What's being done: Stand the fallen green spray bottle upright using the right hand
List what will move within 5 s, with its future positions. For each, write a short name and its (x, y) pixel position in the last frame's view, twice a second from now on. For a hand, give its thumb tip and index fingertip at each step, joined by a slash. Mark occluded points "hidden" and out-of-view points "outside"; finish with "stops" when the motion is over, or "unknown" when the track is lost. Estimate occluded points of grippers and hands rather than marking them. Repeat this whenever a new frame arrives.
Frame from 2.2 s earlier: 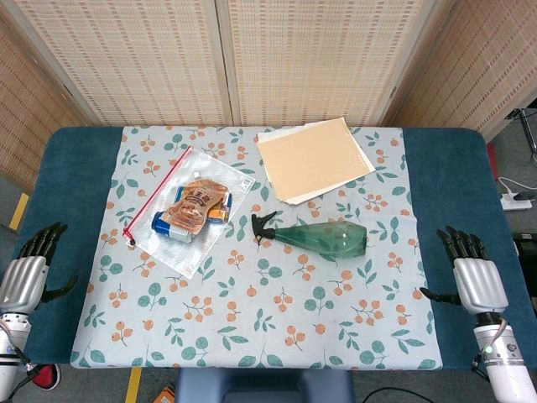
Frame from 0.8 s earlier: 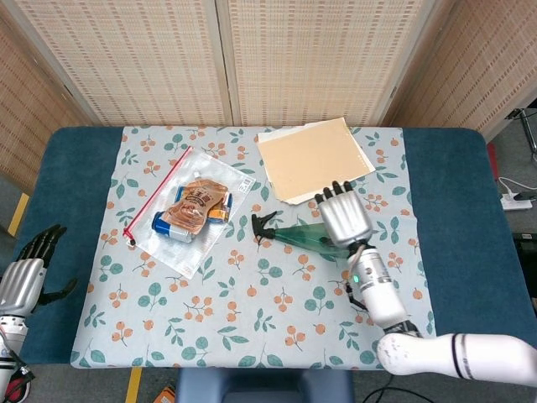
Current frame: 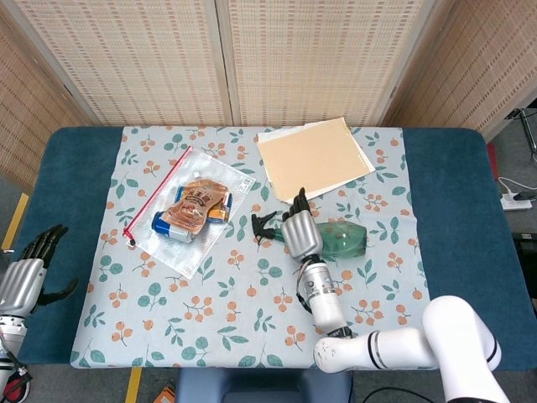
green spray bottle: (316, 236) (316, 236) (316, 235) (316, 235) (317, 237) (317, 240) (310, 237) (298, 229) (267, 222) (308, 243) (310, 251)
right robot hand: (283, 235)/(284, 214) (291, 237)/(293, 212) (288, 238)/(290, 210) (283, 238)/(285, 211) (281, 238)/(284, 215) (280, 238)/(284, 218) (273, 235)/(278, 213) (263, 232)/(266, 204) (243, 228)/(255, 210) (301, 242)/(313, 219) (296, 253)/(309, 229)

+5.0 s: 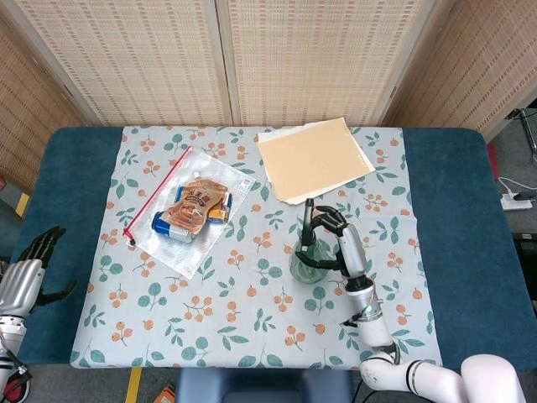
green spray bottle: (310, 251) (312, 255) (314, 259) (316, 262) (319, 264) (322, 264) stops
right robot hand: (296, 253)/(309, 229) (298, 257)/(308, 235) (298, 262)/(308, 239) (301, 267)/(311, 242) (306, 271)/(314, 243) (310, 268)/(317, 236) (312, 274)/(318, 240) (317, 283)/(322, 234) (333, 289)/(334, 231) (363, 290)/(363, 231) (421, 280)/(426, 219)
human hand: outside outside outside (17, 178)/(12, 187) (27, 171)/(24, 183) (25, 172)/(22, 185) (25, 173)/(22, 186) (25, 173)/(23, 186) (21, 175)/(17, 186) (14, 179)/(8, 187) outside

